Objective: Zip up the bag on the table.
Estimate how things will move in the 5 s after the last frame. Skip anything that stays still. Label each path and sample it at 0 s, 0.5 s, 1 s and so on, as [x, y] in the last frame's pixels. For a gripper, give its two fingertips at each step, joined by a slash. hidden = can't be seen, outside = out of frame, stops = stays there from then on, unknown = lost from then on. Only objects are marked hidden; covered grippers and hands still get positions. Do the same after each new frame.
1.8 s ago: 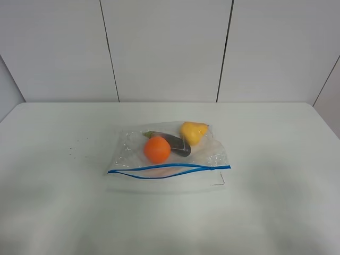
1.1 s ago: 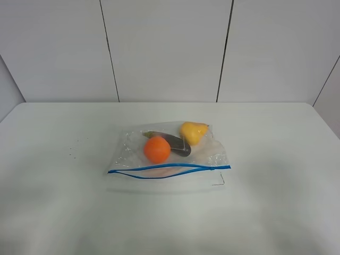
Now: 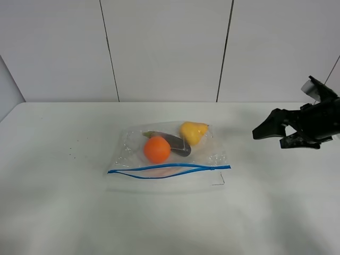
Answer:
clear zip bag of produce with blue zipper: [170, 151] [170, 151] [170, 151] [170, 151] [170, 151] [170, 151] [169, 150] [168, 148] [167, 146] [172, 138] [175, 136]
right gripper: [253, 135]/[281, 145] [233, 139]/[251, 150] [213, 142]/[221, 156] [208, 143]/[214, 159] [208, 143]/[214, 159] [204, 145]/[212, 160] [204, 150]/[210, 159] [207, 152]/[209, 157] [207, 150]/[209, 155] [209, 136]/[212, 141] [211, 130]/[214, 135]

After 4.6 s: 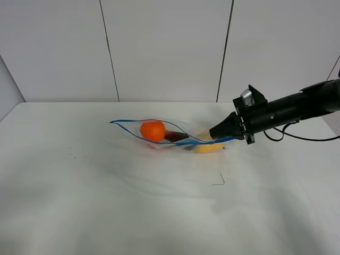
left gripper: outside outside outside outside outside [104, 63]/[133, 140] [188, 111]/[186, 167] [216, 123]/[212, 164] [217, 117]/[215, 159] [217, 120]/[216, 153] [214, 132]/[214, 147]

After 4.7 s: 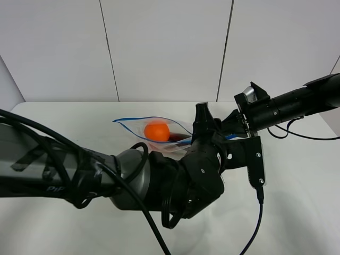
left gripper: [215, 125]/[214, 150] [214, 137]/[214, 144] [214, 138]/[214, 143] [212, 138]/[212, 143] [206, 139]/[206, 143] [198, 139]/[198, 143] [176, 140]/[176, 144] [155, 141]/[155, 145] [140, 143]/[140, 148] [133, 142]/[133, 147] [127, 141]/[127, 145]

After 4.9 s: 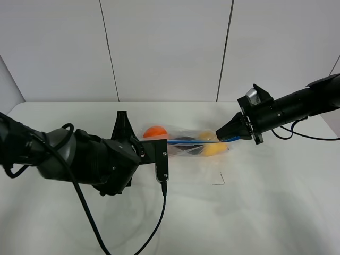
left gripper: [127, 141]/[127, 145] [123, 140]/[123, 144] [120, 139]/[120, 143] [117, 138]/[117, 142] [116, 123]/[121, 154] [115, 121]/[122, 157] [113, 118]/[122, 160] [108, 112]/[122, 165] [92, 95]/[120, 149] [74, 96]/[105, 135] [55, 108]/[84, 134]

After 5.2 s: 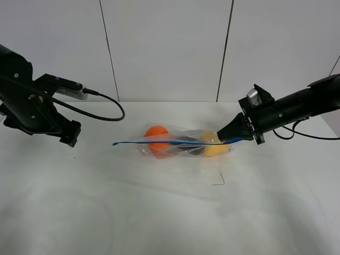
left gripper: [45, 114]/[76, 139] [7, 130]/[38, 153] [0, 133]/[26, 156] [0, 129]/[22, 151] outside outside outside outside outside outside outside

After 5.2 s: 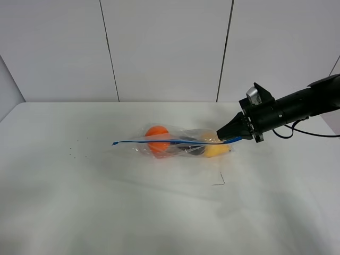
clear zip bag of produce with blue zipper: [178, 142] [178, 142] [178, 143] [178, 145] [180, 158] [180, 162] stops
right gripper: [217, 133]/[219, 139] [217, 133]/[219, 139] [212, 128]/[223, 142] [213, 125]/[228, 142] [221, 133]/[240, 147] [237, 140]/[264, 148] [282, 150]/[321, 147] [290, 145]/[331, 141] [301, 140]/[339, 136] [318, 136]/[339, 136] outside

